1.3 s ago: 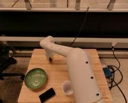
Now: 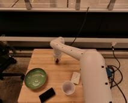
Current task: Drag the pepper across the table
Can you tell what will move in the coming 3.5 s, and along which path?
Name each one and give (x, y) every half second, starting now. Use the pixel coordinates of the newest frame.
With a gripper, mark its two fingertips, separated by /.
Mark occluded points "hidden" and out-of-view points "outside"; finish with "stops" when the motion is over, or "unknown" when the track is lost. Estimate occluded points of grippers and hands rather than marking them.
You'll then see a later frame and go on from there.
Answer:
red pepper: (57, 61) (60, 62) (62, 64) (64, 65) (66, 66) (68, 68) (70, 69) (71, 69)
robot's right gripper: (57, 63)/(57, 63) (60, 64)/(59, 65) (62, 66)/(61, 66) (64, 67)/(63, 67) (66, 68)/(65, 68) (68, 69)/(68, 69) (73, 71)/(67, 70) (72, 70)/(69, 70)

